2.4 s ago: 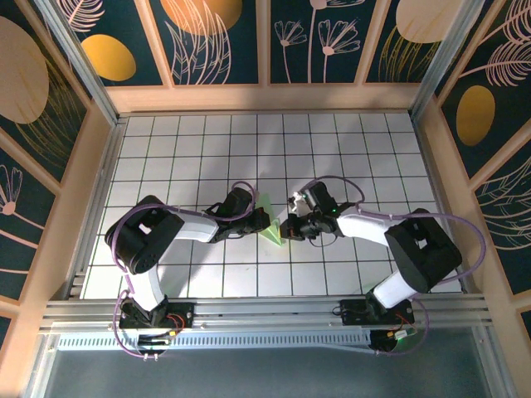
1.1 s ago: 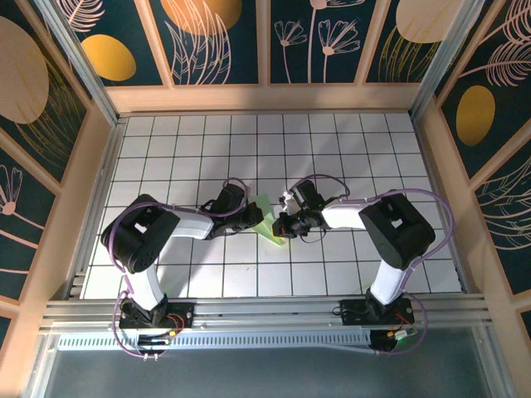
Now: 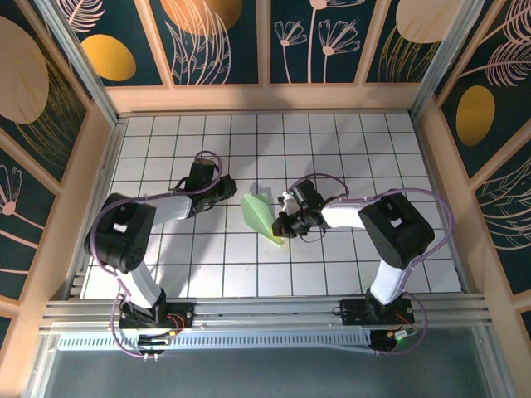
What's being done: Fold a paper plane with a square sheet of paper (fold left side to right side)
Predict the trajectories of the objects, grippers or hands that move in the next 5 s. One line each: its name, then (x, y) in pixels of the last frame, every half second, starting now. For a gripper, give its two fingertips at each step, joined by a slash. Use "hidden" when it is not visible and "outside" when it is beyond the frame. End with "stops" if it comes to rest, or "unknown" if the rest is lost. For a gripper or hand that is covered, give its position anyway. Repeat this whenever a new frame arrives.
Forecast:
robot's left gripper: (234, 187)/(234, 186) (263, 209)/(263, 209) (265, 216)/(265, 216) (265, 217)/(265, 217) (264, 218)/(264, 218) (263, 218)/(263, 218) (263, 218)/(263, 218) (262, 218)/(262, 218) (262, 218)/(262, 218) (262, 218)/(262, 218) (262, 201)/(268, 200)
robot's right gripper: (273, 235)/(273, 235) (273, 235)/(273, 235) (273, 235)/(273, 235) (276, 244)/(277, 244) (276, 247)/(276, 247) (275, 248)/(276, 248) (267, 237)/(267, 237) (268, 241)/(269, 241) (273, 247)/(274, 247) (279, 252)/(279, 253) (278, 224)/(286, 224)

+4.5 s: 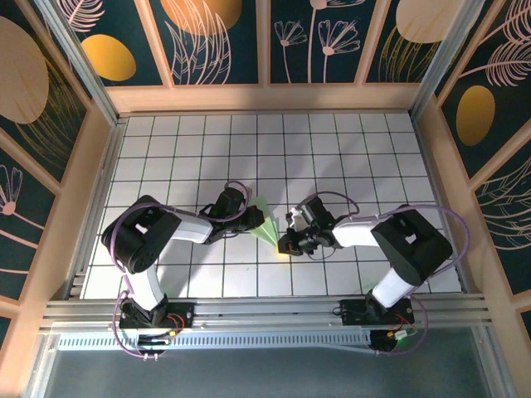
green folded paper: (261, 220) (261, 220) (259, 219) (257, 220) (255, 220) (254, 221) (254, 216) (255, 195) (253, 174) stops
robot's left gripper: (262, 218)/(262, 218) (263, 206)/(268, 205) (241, 189)/(250, 186) (232, 191)/(242, 189) (229, 195)/(240, 192) (228, 194)/(239, 191) (228, 196)/(240, 192) (226, 185)/(237, 180) (245, 173)/(248, 173) stops
robot's right gripper: (278, 252)/(278, 252) (279, 226)/(287, 227) (270, 223)/(277, 223) (266, 225)/(272, 224) (259, 219)/(267, 218) (259, 219)/(267, 219) (259, 218)/(262, 218) (268, 181)/(269, 181) (267, 175)/(267, 175) (263, 179)/(263, 179) (272, 174)/(275, 173)

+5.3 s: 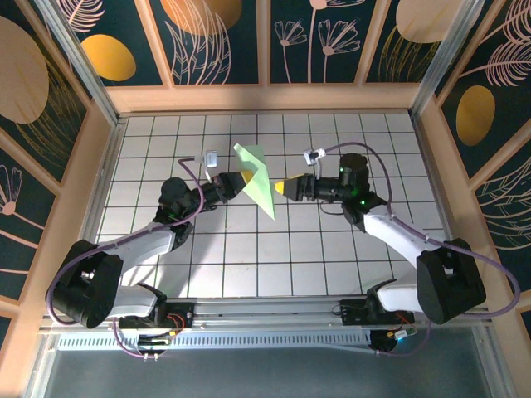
green folded paper: (256, 178) (262, 175) (270, 166) (282, 172) (281, 193) (280, 197) (280, 197) (280, 197) (279, 202) (278, 211) (276, 220)
robot's left gripper: (251, 174)/(251, 174) (259, 175)/(259, 175) (238, 169)/(246, 169) (188, 171)/(202, 167) (181, 177)/(196, 172) (200, 180)/(215, 175) (243, 192)/(254, 187) (260, 190)/(267, 185) (268, 186)/(268, 186) (269, 205)/(269, 205) (270, 206)/(270, 206)
robot's right gripper: (276, 186)/(283, 183) (268, 191)/(270, 190) (277, 177)/(277, 176) (290, 176)/(290, 176) (277, 205)/(286, 199) (279, 180)/(304, 178) (310, 188)/(326, 196) (311, 187)/(325, 195) (308, 187)/(322, 192) (287, 214)/(297, 212) (282, 219)/(288, 216)

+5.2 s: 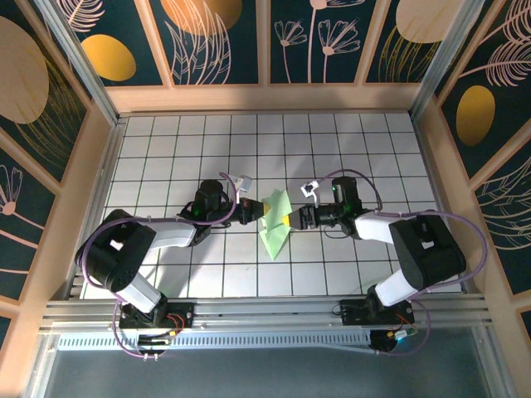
robot's left gripper: (268, 207)/(268, 207) (267, 209)/(267, 209) (257, 206)/(264, 207) (274, 216)/(284, 222) (287, 235)/(300, 245) (277, 234)/(291, 244) (279, 236)/(284, 239) (283, 238)/(284, 238) (280, 233)/(281, 233) stops
robot's right gripper: (283, 220)/(288, 217) (284, 208)/(287, 206) (288, 204)/(288, 204) (294, 203)/(294, 203) (295, 203)/(295, 203) (295, 204)/(295, 204) (296, 204)/(296, 204) (298, 205)/(298, 205) (319, 183)/(330, 189) (316, 199)/(327, 205) (306, 208)/(315, 212)

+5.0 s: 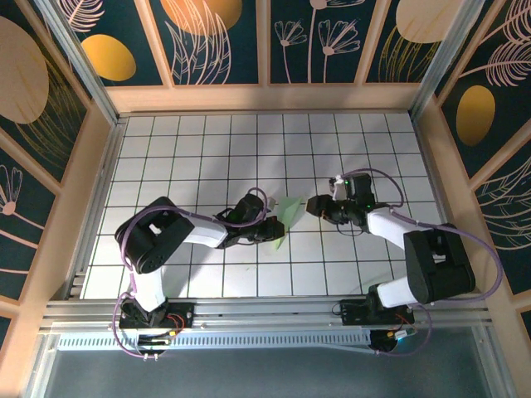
robot's left gripper: (284, 232)/(284, 232) (288, 232)/(288, 231) (289, 230)/(289, 230) (289, 230)/(289, 230) (285, 231)/(289, 228) (280, 225)/(285, 221) (283, 220)/(285, 218) stops
robot's right gripper: (306, 208)/(314, 212) (298, 211)/(306, 215) (293, 208)/(299, 211) (289, 209)/(295, 213) (290, 209)/(296, 213) (289, 209)/(295, 213) (289, 210)/(295, 213) (289, 210)/(295, 213) (289, 209)/(296, 213) (291, 209)/(297, 212) (293, 207)/(293, 207)

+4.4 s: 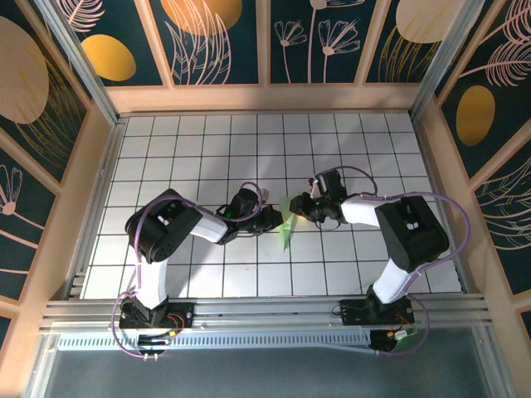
robot's left gripper: (283, 220)/(283, 220) (282, 220)/(282, 220) (282, 220)/(283, 220) (283, 220)/(283, 220) (275, 212)/(277, 211) (289, 217)/(290, 217) (289, 231)/(289, 231) (287, 234)/(287, 234) stops
robot's right gripper: (290, 209)/(297, 212) (294, 207)/(295, 207) (293, 209)/(293, 209) (294, 210)/(294, 211) (294, 211)/(294, 211) (294, 211)/(294, 211) (294, 211)/(294, 211) (294, 211)/(294, 211) (294, 211)/(294, 211) (295, 209)/(296, 210) (291, 220)/(291, 220)

